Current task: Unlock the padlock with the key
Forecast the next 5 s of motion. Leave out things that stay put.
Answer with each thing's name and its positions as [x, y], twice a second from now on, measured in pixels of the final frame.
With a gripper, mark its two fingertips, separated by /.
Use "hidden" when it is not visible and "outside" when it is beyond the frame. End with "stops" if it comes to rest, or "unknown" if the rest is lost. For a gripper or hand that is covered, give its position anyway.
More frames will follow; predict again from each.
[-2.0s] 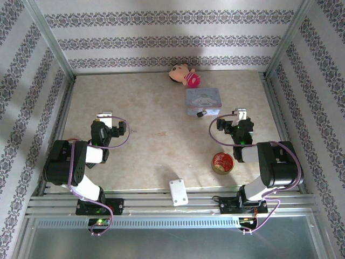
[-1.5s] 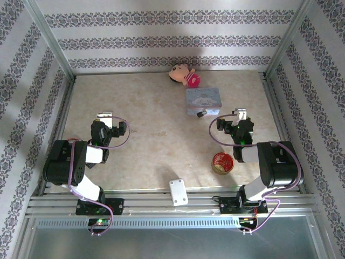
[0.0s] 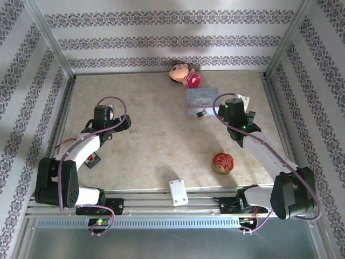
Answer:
robot's left gripper: [112, 124]/[127, 120] [129, 128]/[135, 127] [130, 130]/[130, 130] [137, 133]/[137, 133] [143, 128]/[143, 128] [144, 126]/[144, 126] [151, 124]/[151, 124] [155, 118]/[155, 118] [160, 112]/[160, 112] [161, 112]/[161, 112] [166, 98]/[166, 98]
robot's right gripper: [226, 108]/[246, 113] [215, 111]/[235, 115] [213, 110]/[233, 114] [205, 112]/[225, 115] [187, 119]/[203, 124] [185, 118]/[202, 123] [181, 120]/[193, 124] [167, 122]/[171, 127] [162, 116]/[163, 123] [165, 115]/[167, 122] [177, 114]/[180, 116]

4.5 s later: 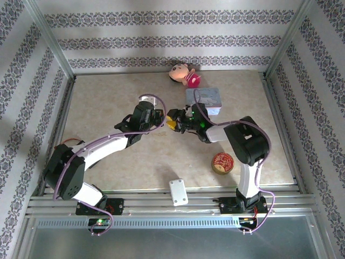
robot's left gripper: [162, 112]/[162, 112] [166, 98]/[166, 98] [168, 104]/[168, 104] [170, 105]/[170, 105] [171, 106]/[171, 106] [163, 104]/[171, 104] [162, 111]/[168, 111] [164, 110]/[170, 109] [157, 109]/[162, 109] [163, 112]/[165, 111] [164, 110]/[166, 109]
robot's right gripper: [166, 115]/[167, 122] [177, 114]/[180, 115] [172, 117]/[175, 114] [168, 115]/[172, 112] [168, 114]/[168, 114] [169, 115]/[169, 115] [173, 110]/[173, 110] [167, 115]/[167, 115] [162, 117]/[162, 117] stops

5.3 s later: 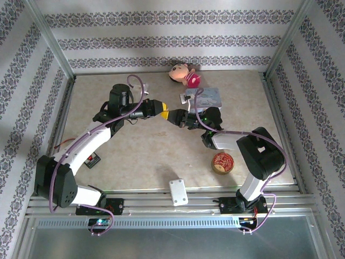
small silver key: [167, 111] [163, 113] [162, 114] [161, 116] [163, 116] [164, 115] [164, 114] [164, 114] [176, 112] [179, 111] [179, 109]
robot's left gripper: [165, 109]/[167, 108] [166, 109]/[166, 109] [161, 108]/[161, 108] [166, 112]/[166, 112] [169, 108]/[169, 108] [170, 109]/[170, 109] [170, 107]/[170, 107] [169, 108]/[173, 104] [159, 101]/[165, 98] [167, 114]/[170, 113] [172, 110]/[175, 109]
robot's right gripper: [161, 114]/[161, 114] [157, 119]/[157, 119] [165, 114]/[165, 114] [165, 121]/[167, 120] [161, 121]/[164, 120] [164, 114]/[166, 114] [165, 112]/[165, 112] [165, 110]/[165, 110] [177, 112]/[177, 112] [184, 109]/[184, 109] [182, 109]/[182, 109]

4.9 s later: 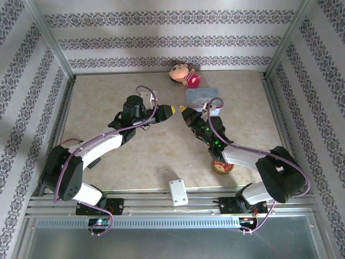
small silver key: [179, 109] [178, 109] [178, 108] [178, 108] [177, 108] [177, 108] [171, 115] [153, 136] hidden [166, 142] [172, 142]
robot's left gripper: [171, 111]/[175, 110] [173, 111]/[176, 110] [175, 112]/[176, 112] [176, 111]/[177, 111] [176, 111]/[177, 111] [176, 112]/[176, 112] [170, 120]/[170, 120] [150, 138]/[150, 138] [156, 144]/[156, 144] [162, 140]/[162, 141] [168, 142]/[168, 142]
robot's right gripper: [182, 109]/[182, 109] [181, 108]/[181, 108] [180, 107]/[180, 107] [180, 107]/[180, 107] [179, 108]/[179, 108] [179, 109]/[179, 109] [184, 106]/[187, 110] [188, 113]/[194, 115] [188, 119]/[195, 120] [177, 139]/[181, 136] [176, 142]/[178, 137]

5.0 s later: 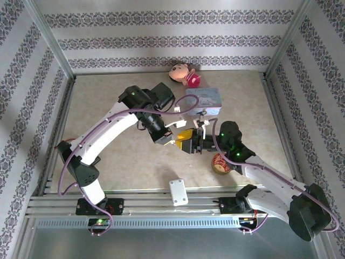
small silver key: [172, 142] [173, 141] [173, 139] [173, 138] [173, 137] [174, 134] [184, 124] [206, 110] [232, 101] [225, 96] [218, 92]
robot's left gripper: [168, 142]/[168, 142] [171, 143]/[171, 143] [169, 142]/[169, 142] [170, 140]/[170, 140] [170, 137]/[170, 137] [169, 137]/[169, 137] [155, 107]/[170, 119] [147, 96]/[168, 100] [166, 99]/[184, 99] [181, 97]/[197, 95] [183, 98]/[199, 96]
robot's right gripper: [176, 142]/[178, 137] [174, 140]/[175, 136] [174, 140]/[175, 135] [174, 140]/[175, 136] [174, 140]/[174, 137] [175, 137]/[175, 137] [181, 128]/[181, 128] [211, 114]/[211, 114] [232, 105]/[232, 105] [228, 94]/[228, 94] [218, 94]/[218, 94]

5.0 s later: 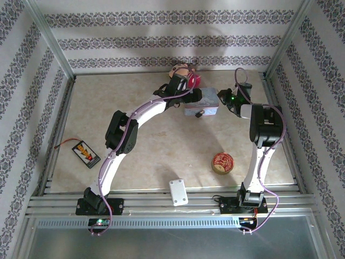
small silver key: [218, 92] [209, 97] [200, 103] [191, 108] [200, 120] [201, 129] stops
blue-grey tin box: [201, 101] [188, 108] [176, 115] [163, 122] [163, 122] [164, 120] [164, 118] [164, 118] [164, 116] stops
small dark padlock: [199, 114] [188, 121] [176, 128] [165, 135] [165, 135] hidden hidden hidden hidden hidden hidden
robot's left gripper: [183, 98]/[199, 96] [167, 113]/[183, 110] [147, 122]/[164, 118] [138, 120]/[154, 114] [151, 138]/[167, 136] [160, 134]/[171, 134] [162, 131]/[172, 131] [162, 132]/[171, 132] [161, 132]/[171, 132] [161, 130]/[169, 130] [161, 129]/[166, 129]
robot's right gripper: [218, 94]/[218, 94] [199, 106]/[199, 106] [182, 117]/[182, 117] [191, 111]/[191, 111] [202, 127]/[202, 127] [203, 133]/[203, 133] stops

